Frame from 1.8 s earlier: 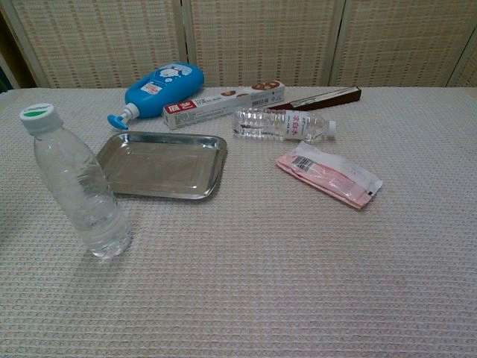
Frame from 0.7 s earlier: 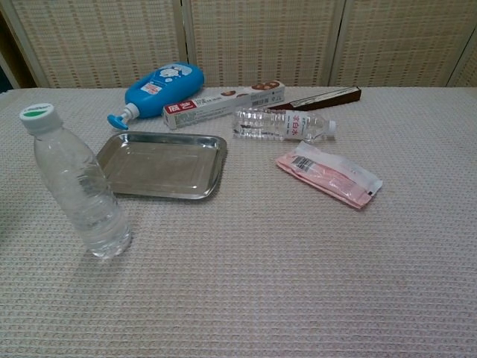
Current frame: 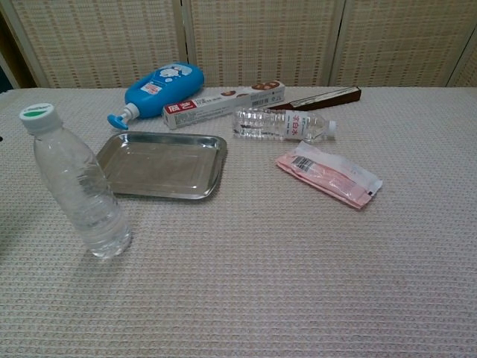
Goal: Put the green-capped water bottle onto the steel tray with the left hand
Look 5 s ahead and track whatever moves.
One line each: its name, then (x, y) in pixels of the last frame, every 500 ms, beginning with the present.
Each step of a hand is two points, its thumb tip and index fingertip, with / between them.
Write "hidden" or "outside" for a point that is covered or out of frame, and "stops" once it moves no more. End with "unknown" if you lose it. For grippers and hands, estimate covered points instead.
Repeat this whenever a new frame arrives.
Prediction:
green-capped clear water bottle: (79, 186) (79, 186) (79, 186) (89, 184) (91, 180) (58, 152) (7, 82) (25, 80) (8, 77) (18, 77) (27, 77)
left robot hand: outside (1, 196)/(34, 134) (57, 189)/(84, 118) (86, 185)/(104, 113) (106, 174)/(115, 113) (95, 141)/(97, 130) outside (20, 20)/(29, 26) (22, 61)/(18, 50) (18, 37)/(21, 40) (24, 16)/(29, 17)

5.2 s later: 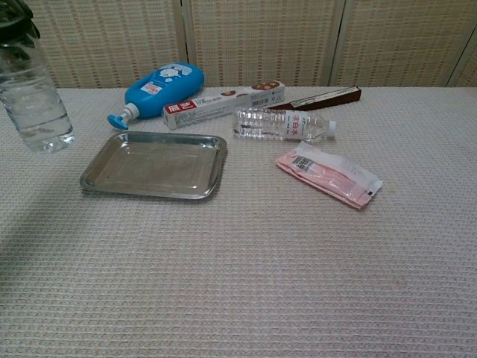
green-capped clear water bottle: (25, 75) (31, 40) (39, 91) (83, 94) (124, 102) (150, 115) (139, 111) (132, 119) (128, 119) (116, 119) (114, 120)
left robot hand: (31, 21)/(32, 13) (9, 0)/(22, 0) (57, 52)/(59, 43) (103, 61)/(103, 53) (144, 74)/(142, 66) (170, 88)/(167, 79) (161, 87)/(157, 77) (155, 97)/(151, 87) (150, 100)/(141, 63) (139, 99)/(124, 53) (134, 98)/(115, 48)

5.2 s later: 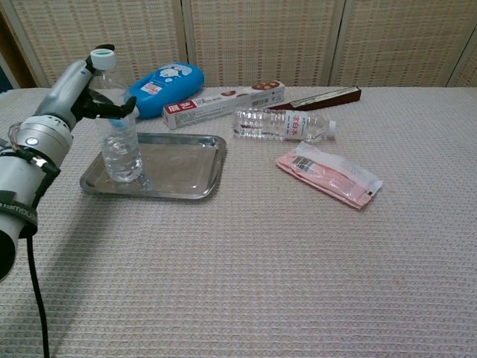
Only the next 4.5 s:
green-capped clear water bottle: (116, 120) (116, 121) (109, 122) (107, 121) (113, 120) (116, 120) (111, 119) (94, 119) stops
left robot hand: (134, 98)/(114, 47) (133, 104)/(112, 58) (122, 109)/(100, 67) (121, 114)/(100, 71) (129, 120)/(110, 73) (133, 130)/(115, 78) (125, 133)/(108, 78) (102, 134)/(84, 80) (88, 138)/(74, 82) (53, 138)/(47, 76)

